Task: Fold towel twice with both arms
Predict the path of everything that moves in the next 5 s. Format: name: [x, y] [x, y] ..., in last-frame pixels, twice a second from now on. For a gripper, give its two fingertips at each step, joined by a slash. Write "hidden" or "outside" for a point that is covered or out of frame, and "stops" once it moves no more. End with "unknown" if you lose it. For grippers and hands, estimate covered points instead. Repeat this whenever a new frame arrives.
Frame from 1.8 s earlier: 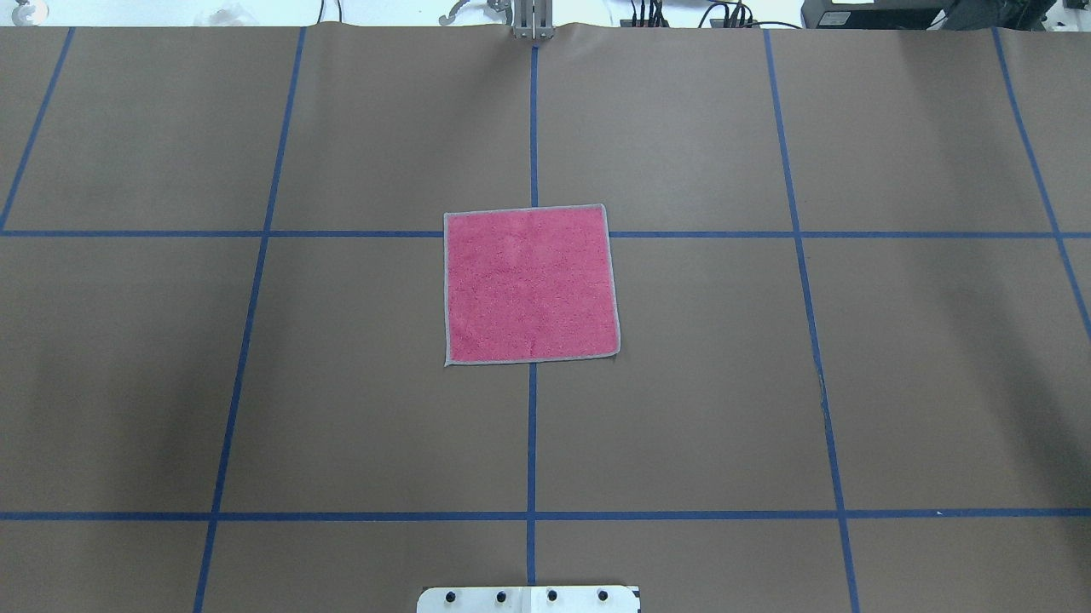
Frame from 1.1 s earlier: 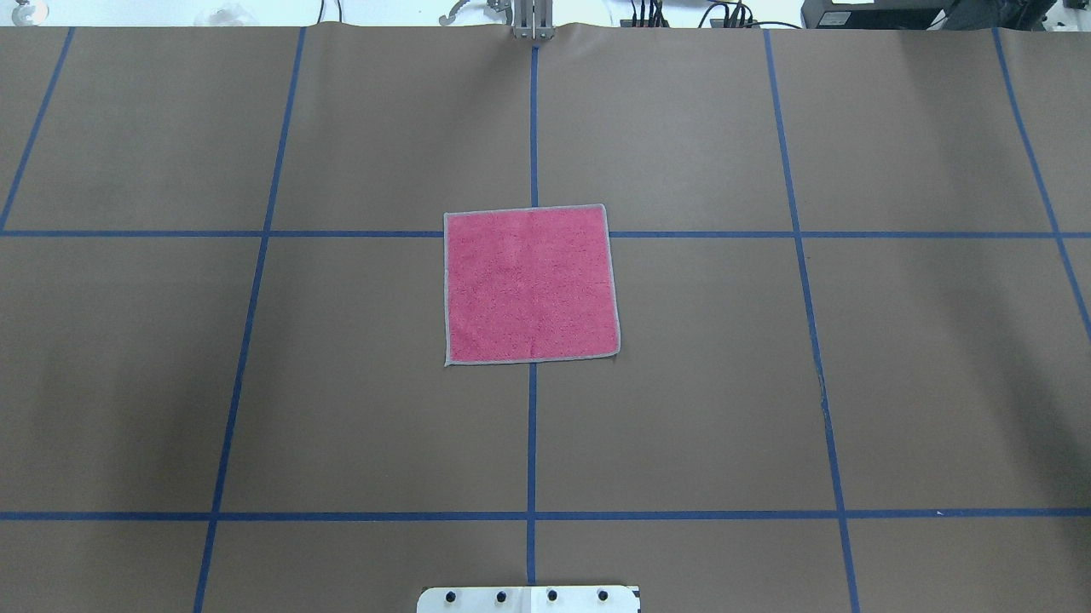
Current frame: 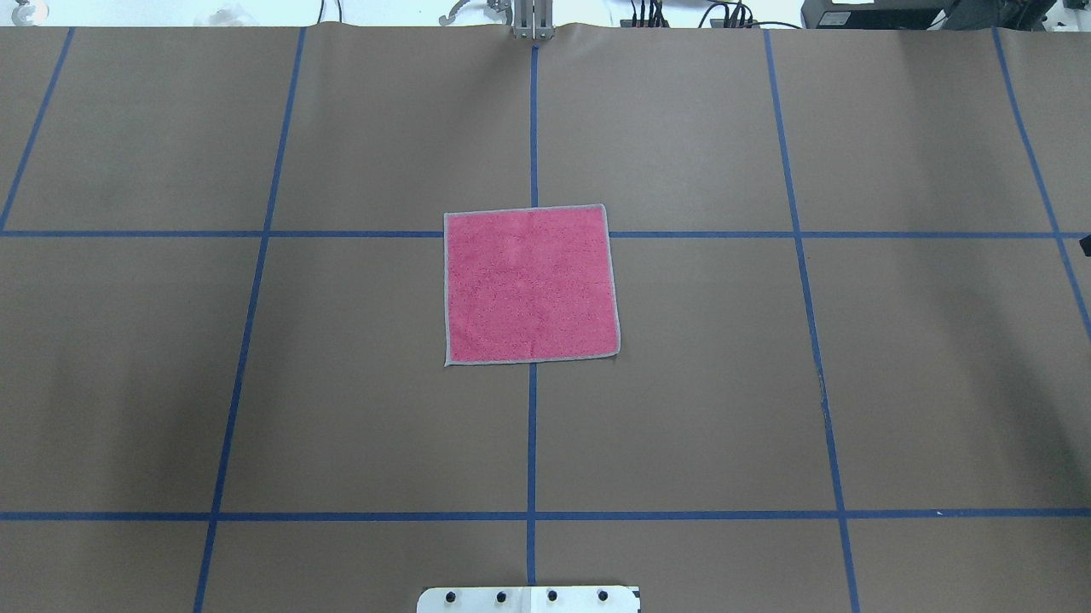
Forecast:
robot's right gripper: [1086, 250]/outside [952, 248]/[1010, 261] [764, 270]/[821, 297] [626, 317]/[680, 354] [598, 337]/[645, 374] [597, 341]/[633, 370] [602, 343]/[633, 368] [602, 341]/[630, 361] [605, 345]/[629, 361] stops

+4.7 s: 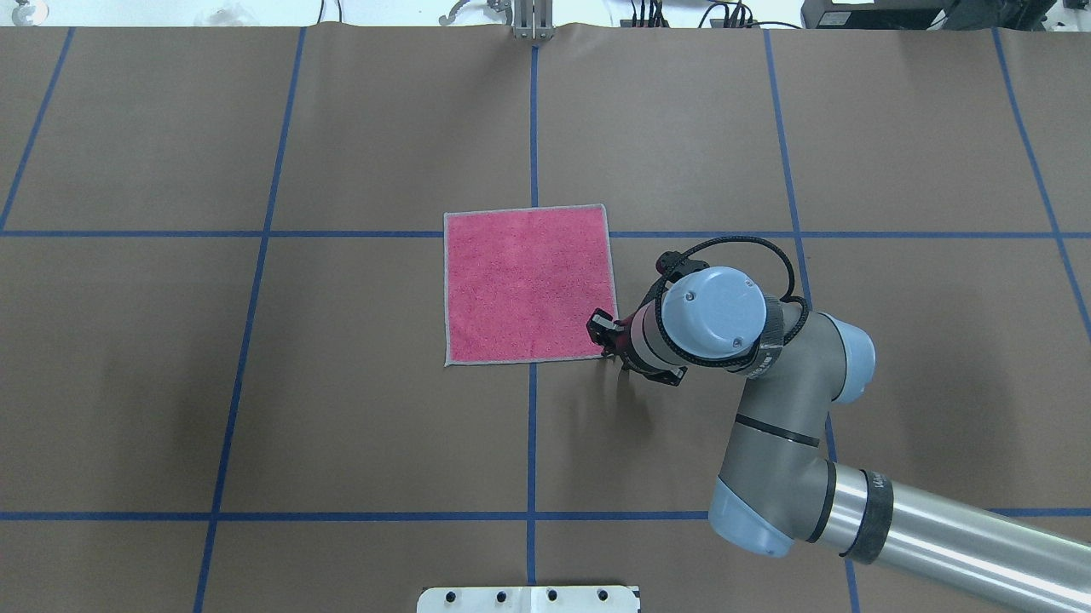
pink and grey towel: [530, 286] [530, 286] [530, 286] [530, 286] [533, 290] [545, 304] [557, 316] stops
robot's left gripper: outside outside outside outside outside/[0, 178] [73, 206]/[137, 182] [220, 283]/[281, 249] [335, 364]/[396, 329] [423, 398]/[479, 367] [452, 412]/[497, 389] [458, 414]/[498, 395]
robot's right gripper: [606, 350]/[626, 363] [610, 351]/[624, 361] [614, 352]/[624, 359] [618, 355]/[618, 355] [621, 353]/[621, 353] [633, 358]/[633, 358] [646, 371]/[646, 371] [646, 377]/[646, 377] stops

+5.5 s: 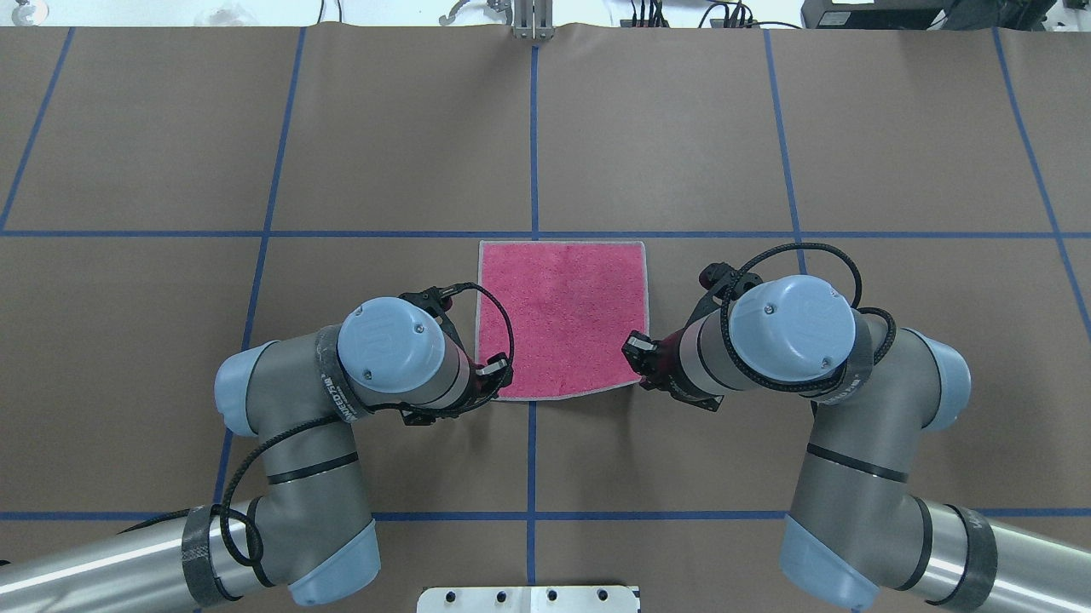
pink and grey towel: [563, 320] [563, 320] [563, 320] [563, 320] [563, 320] [563, 320] [563, 320] [563, 320] [563, 320] [549, 328] [542, 340]
robot's left gripper: [457, 411]/[494, 393] [458, 409]/[493, 392] [459, 408]/[492, 392] [459, 407]/[491, 392] [464, 405]/[493, 391] [466, 404]/[494, 391] [467, 403]/[491, 391] [480, 395]/[480, 395] [487, 386]/[487, 386] [458, 393]/[458, 393] [452, 405]/[452, 405]

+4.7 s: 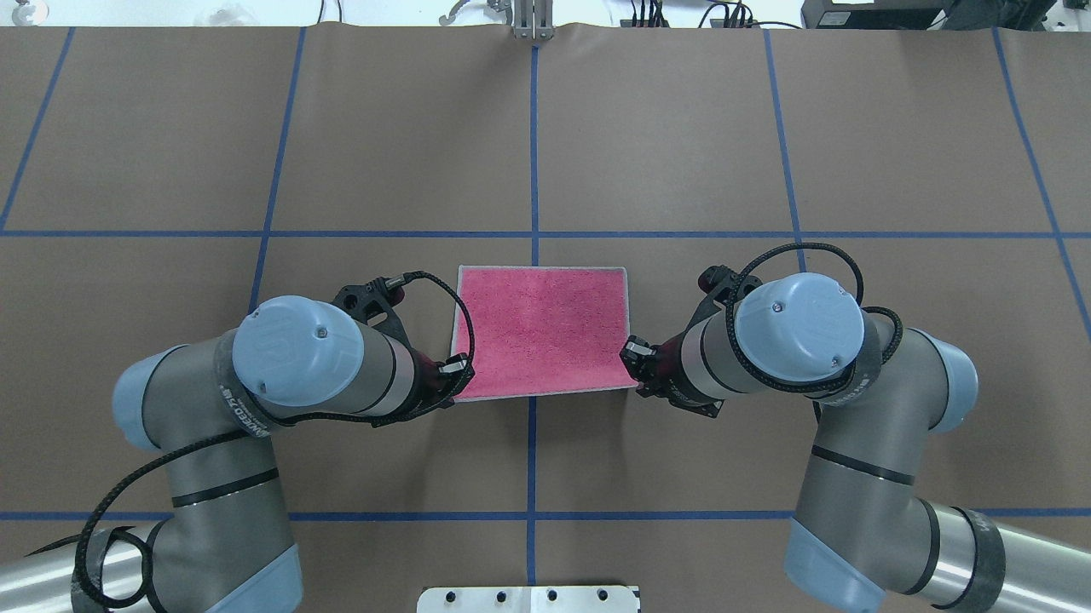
robot's left gripper: [449, 399]/[449, 399] [455, 409]/[455, 409] [462, 410]/[462, 410] [472, 369]/[472, 369] [472, 333]/[472, 333] [463, 322]/[463, 322] [462, 303]/[462, 303] [461, 292]/[461, 292] stops
robot's right gripper: [643, 389]/[643, 389] [635, 406]/[635, 406] [632, 414]/[632, 414] [635, 377]/[635, 377] [633, 351]/[633, 351] [635, 333]/[635, 333] [631, 318]/[631, 318] [630, 311]/[630, 311] [628, 305]/[628, 305] [625, 296]/[625, 296] [621, 289]/[621, 289]

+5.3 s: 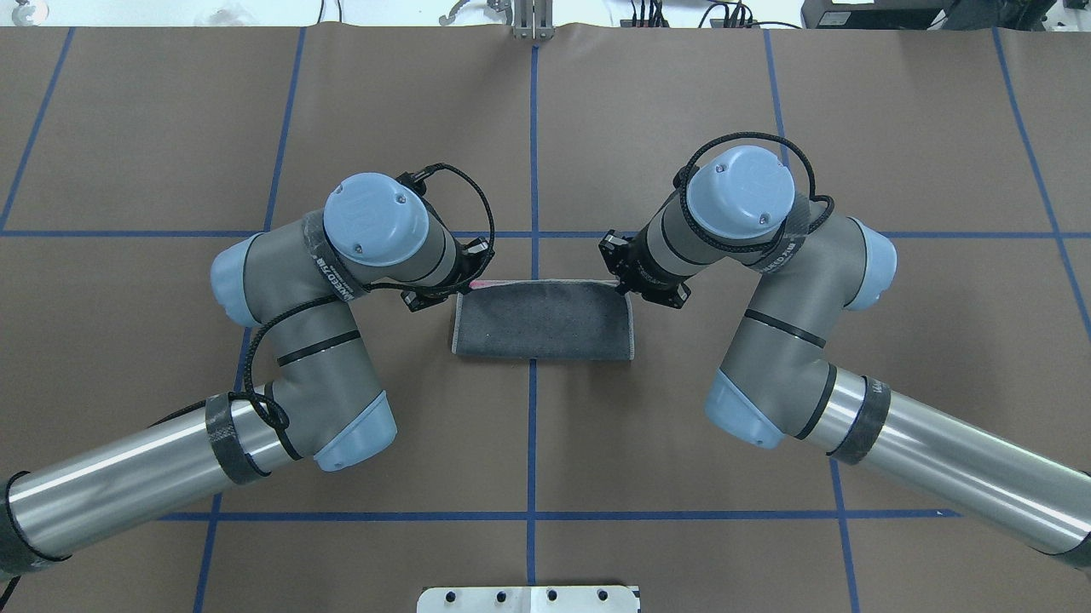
robot's left gripper: [465, 288]/[465, 288] [463, 282]/[463, 282] [461, 282]/[461, 282] [457, 282]/[458, 281] [431, 286]/[461, 264] [416, 276]/[461, 241] stops
robot's right gripper: [622, 288]/[622, 288] [624, 284]/[624, 284] [621, 283]/[621, 283] [616, 280]/[617, 280] [605, 260]/[634, 283] [605, 253]/[655, 294] [606, 299]/[642, 342] [614, 335]/[632, 361] [613, 337]/[631, 363] [615, 344]/[623, 356] [614, 349]/[614, 350]

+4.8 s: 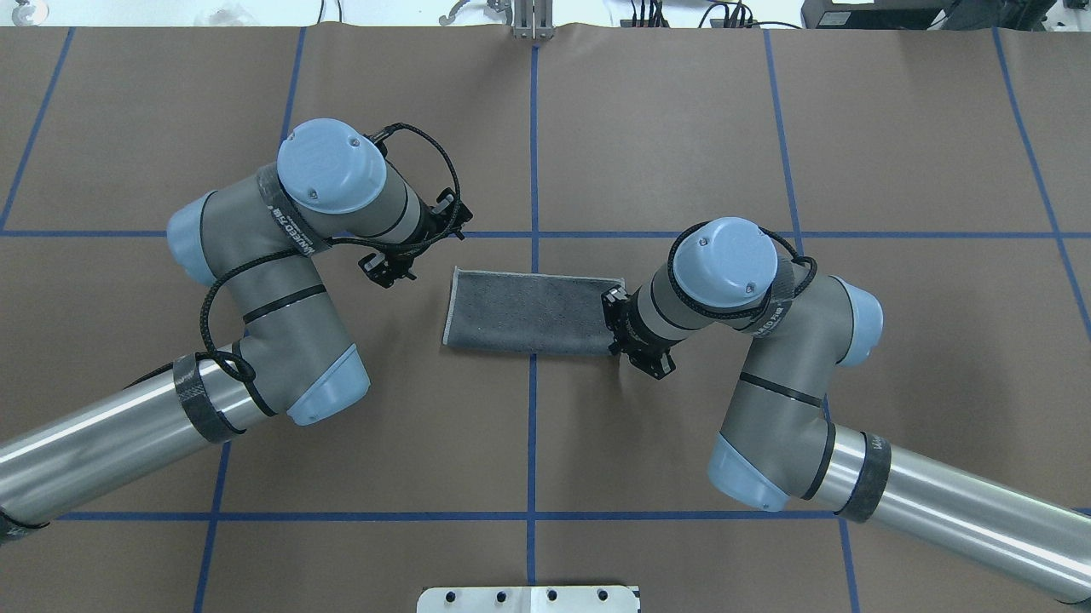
pink and grey towel: [534, 313] [528, 316] [524, 349] [516, 386] [508, 409] stops
robot's left gripper: [413, 273]/[457, 237] [415, 273]/[460, 236] [412, 280]/[457, 241] [410, 282]/[456, 242] [411, 284]/[456, 243] [398, 298]/[444, 257] [396, 332]/[437, 286] [404, 405]/[435, 357] [423, 485]/[453, 439] [449, 532]/[477, 488] [465, 538]/[490, 499]
robot's right gripper: [616, 349]/[617, 349] [606, 356]/[606, 357] [582, 404]/[582, 404] [540, 453]/[541, 454] [512, 472]/[513, 473] [494, 456]/[511, 481] [524, 352]/[563, 411] [574, 282]/[617, 339] [592, 261]/[633, 317] stops

